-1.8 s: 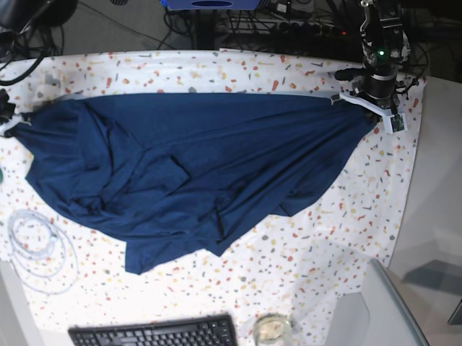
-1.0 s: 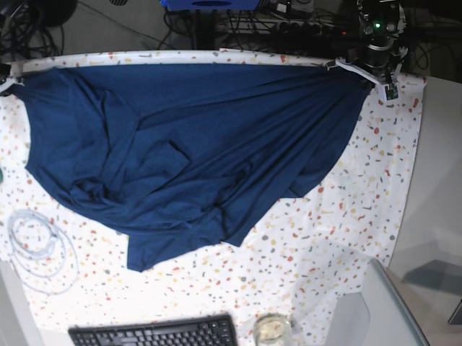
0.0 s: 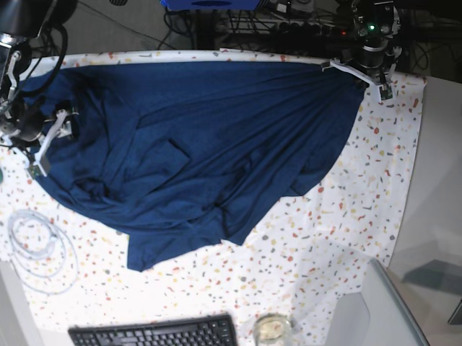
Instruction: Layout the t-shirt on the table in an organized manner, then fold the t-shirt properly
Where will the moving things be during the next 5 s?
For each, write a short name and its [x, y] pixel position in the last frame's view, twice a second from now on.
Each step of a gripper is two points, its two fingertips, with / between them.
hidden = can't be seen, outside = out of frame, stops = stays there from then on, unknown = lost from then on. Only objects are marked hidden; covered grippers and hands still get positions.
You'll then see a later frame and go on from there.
robot's left gripper: [360, 86]/[358, 87] [359, 87]/[358, 87] [360, 90]/[359, 90] [362, 96]/[361, 96] [361, 89]/[360, 89] [360, 89]/[358, 89] [359, 86]/[358, 86] [359, 85]/[358, 86] [361, 86]/[359, 86] stops
robot's right gripper: [76, 139]/[51, 145] [83, 115]/[61, 120] [46, 103]/[46, 104] [47, 84]/[46, 84] [43, 77]/[43, 77] [100, 99]/[82, 112] [142, 89]/[127, 106] [135, 81]/[129, 87] [123, 89]/[121, 90] [127, 80]/[114, 93] [120, 82]/[119, 82]

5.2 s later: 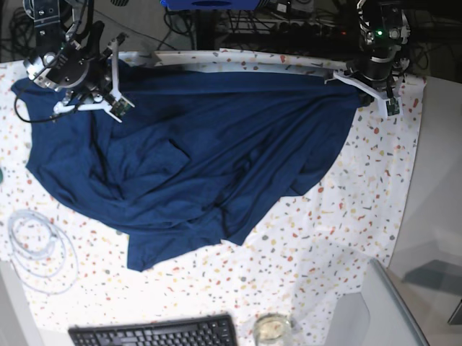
dark blue t-shirt: [183, 149] [183, 146] [183, 143] [183, 143] [183, 143] [183, 143] [178, 163] [171, 210] [169, 263] [159, 296] [165, 246]
robot's left gripper: [363, 100]/[362, 101] [363, 102]/[362, 102] [360, 94]/[358, 94] [359, 94]/[358, 94] [359, 94]/[358, 94] [360, 92]/[358, 92] [341, 144]/[340, 144] [317, 291]/[316, 291] outside outside [337, 287]/[336, 288]
robot's right gripper: [111, 93]/[111, 93] [118, 76]/[117, 77] [48, 104]/[18, 102] [48, 81]/[24, 72] [65, 87]/[40, 80] [62, 88]/[52, 85] [21, 135]/[19, 135] [19, 249]/[17, 250] outside outside [0, 228]/outside

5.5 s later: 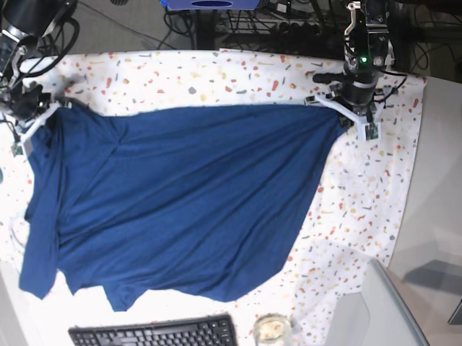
dark blue t-shirt: [172, 196] [172, 184] [171, 182] [171, 182] [171, 181] [171, 179] [171, 178] stops
robot's left gripper: [343, 127]/[342, 127] [348, 121]/[347, 121] [346, 111]/[345, 111] [350, 116]/[349, 116] [349, 116]/[348, 116] [348, 105]/[347, 105] [346, 103]/[345, 103] [358, 100]/[334, 103] [396, 122]/[363, 130] [391, 103]/[391, 103] [364, 71]/[364, 71]
robot's right gripper: [50, 128]/[49, 128] [36, 115]/[34, 115] outside [32, 140]/[28, 139] [14, 129]/[10, 128] [11, 145]/[7, 145] [24, 124]/[20, 124] [15, 116]/[11, 116] outside [53, 193]/[30, 195] [58, 182]/[35, 184]

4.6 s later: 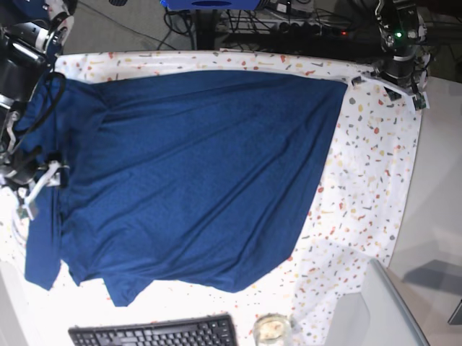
robot's left gripper: [391, 96]/[391, 96] [365, 72]/[364, 72] [363, 73]/[363, 73] [365, 72]/[365, 72] [365, 72]/[365, 72] [365, 72]/[365, 72] [365, 74]/[365, 74] [364, 78]/[364, 78] stops
robot's right gripper: [63, 189]/[40, 190] [61, 185]/[38, 187] [52, 187]/[42, 187] [46, 186]/[42, 186] [67, 191]/[47, 190] [56, 185]/[56, 185] [37, 181]/[36, 181] [45, 177]/[44, 177] [63, 170]/[32, 174] [73, 161]/[55, 163] [45, 156]/[45, 156]

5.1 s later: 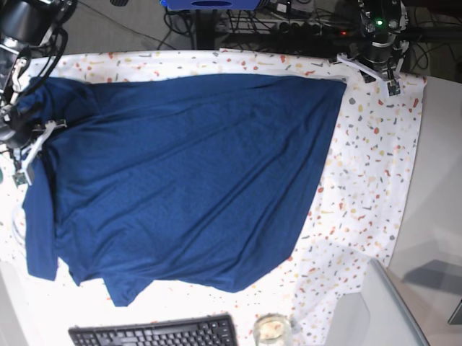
dark blue t-shirt: [171, 176] [171, 176] [171, 176] [171, 176] [170, 176] [168, 179] [163, 187] [160, 190] stops
robot's left gripper: [365, 80]/[365, 80] [373, 72]/[341, 79] [356, 90]/[328, 102] [334, 91]/[327, 94] [329, 103]/[328, 104] [328, 116]/[327, 117] [331, 128]/[330, 128] [331, 133]/[329, 133] [331, 145]/[330, 146] [323, 157]/[322, 158] [319, 167]/[318, 168]
robot's right gripper: [42, 157]/[41, 157] [49, 155]/[49, 155] [49, 157]/[48, 157] [49, 157]/[48, 157] [45, 154]/[45, 154] [31, 152]/[30, 152] [0, 143]/outside [9, 168]/[8, 168] [19, 187]/[18, 187] [42, 211]/[41, 211] [57, 226]/[57, 226]

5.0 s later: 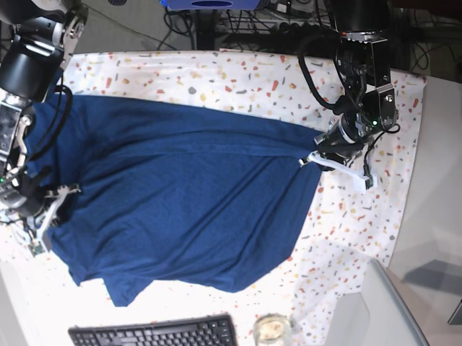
dark blue t-shirt: [162, 192] [163, 195] [164, 198] [163, 201] [163, 202] [162, 202] [161, 202] [161, 202] [161, 202] [161, 204] [162, 205]
robot's left gripper: [319, 167]/[318, 168] [324, 179]/[323, 179] [321, 180]/[320, 180] [320, 195]/[319, 196] [307, 191]/[306, 191] [305, 198]/[304, 198] [326, 200]/[286, 213] [321, 173]/[296, 180] [305, 180]/[305, 180] [315, 178]/[315, 178] [318, 174]/[318, 174]
robot's right gripper: [57, 226]/[57, 226] [70, 241]/[69, 241] [75, 254]/[74, 254] [90, 266]/[90, 266] [95, 255]/[95, 256] [101, 251]/[87, 255] [38, 184]/[11, 184] [8, 149]/outside [10, 138]/[10, 138] [14, 134]/[13, 134] [9, 134]/[9, 134]

